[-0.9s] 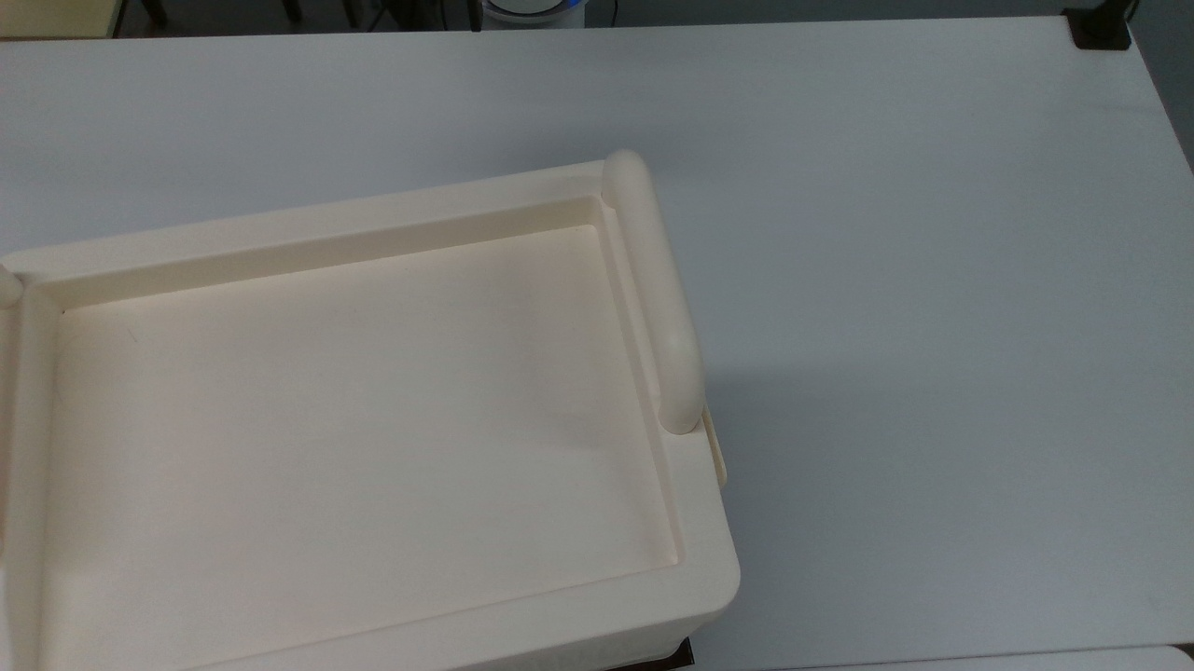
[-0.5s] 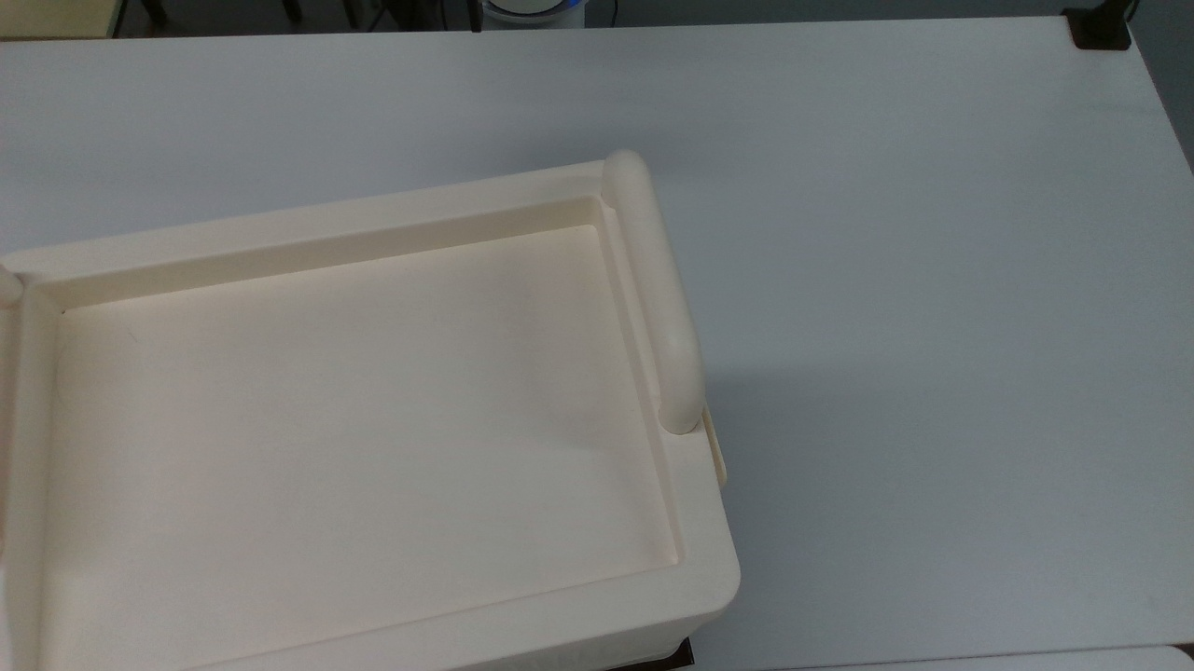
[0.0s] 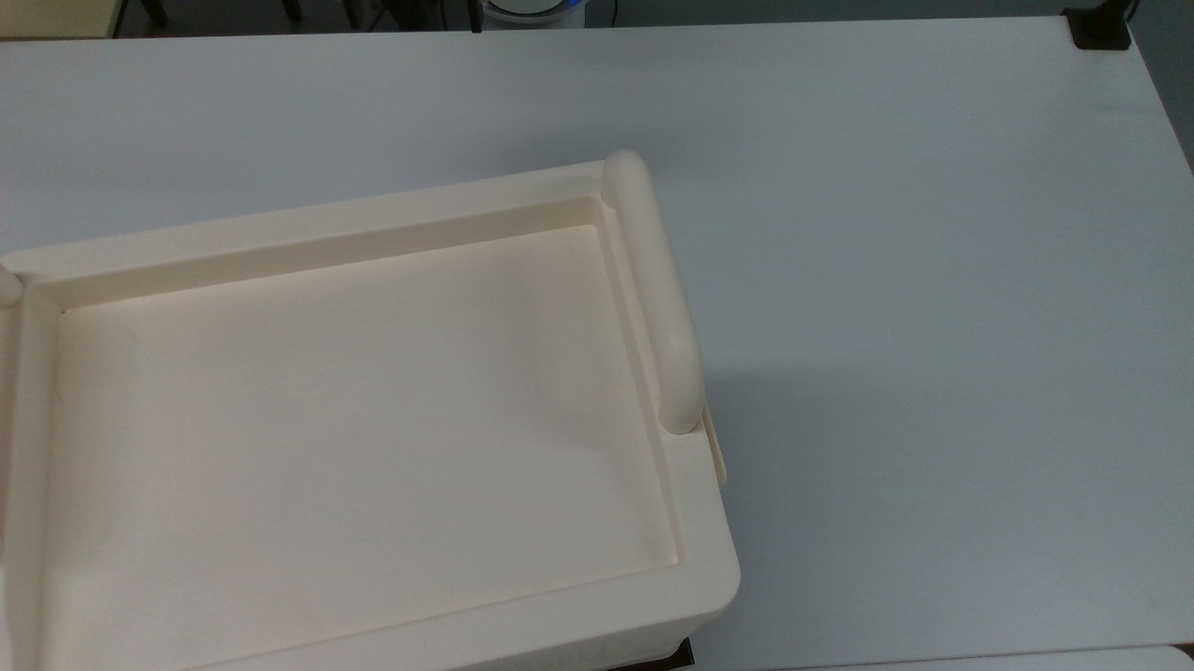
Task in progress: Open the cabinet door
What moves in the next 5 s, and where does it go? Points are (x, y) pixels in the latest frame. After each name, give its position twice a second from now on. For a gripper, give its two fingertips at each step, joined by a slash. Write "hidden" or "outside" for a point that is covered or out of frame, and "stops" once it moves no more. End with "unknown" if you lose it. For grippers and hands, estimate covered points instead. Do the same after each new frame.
cream cabinet door: hidden hidden hidden hidden hidden hidden hidden hidden (323, 200) (216, 164) (101, 186)
black robot gripper: (353, 26)/(476, 30) (354, 33)/(475, 31) (357, 75)/(474, 62) (430, 141)/(515, 128) (489, 216)/(552, 204) (519, 273)/(561, 265) (526, 271)/(547, 267) (506, 232)/(527, 227) (400, 140)/(420, 131) (267, 95)/(285, 84) outside

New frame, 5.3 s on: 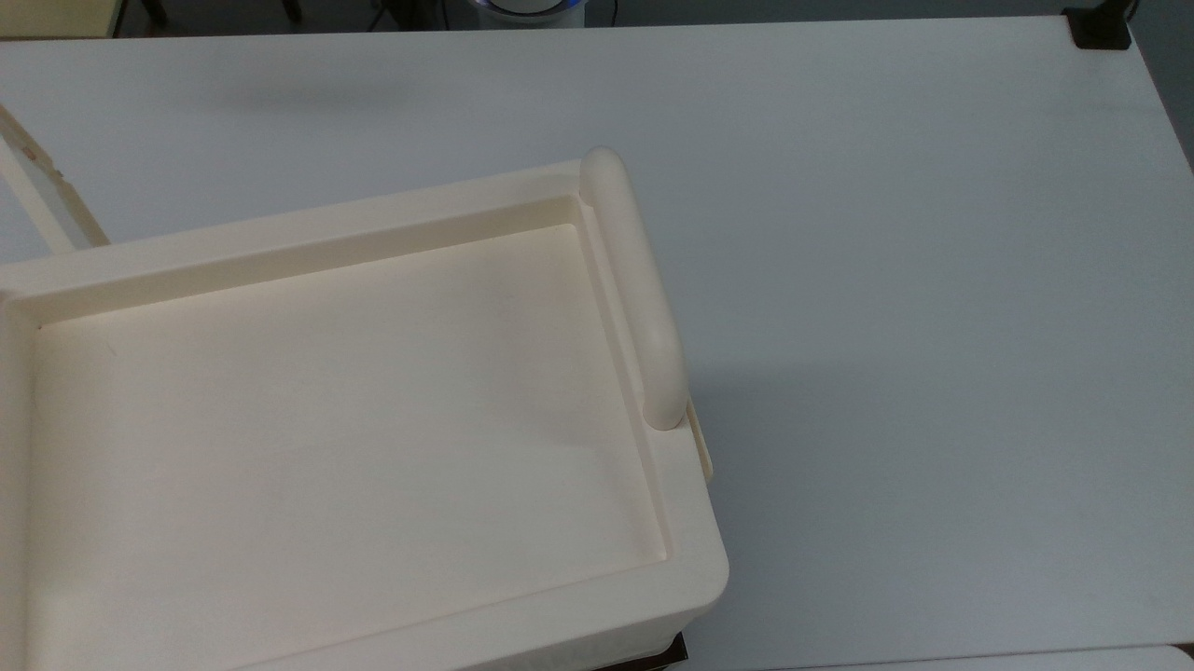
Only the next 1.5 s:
cream cabinet door: (50, 213) (69, 188) stops

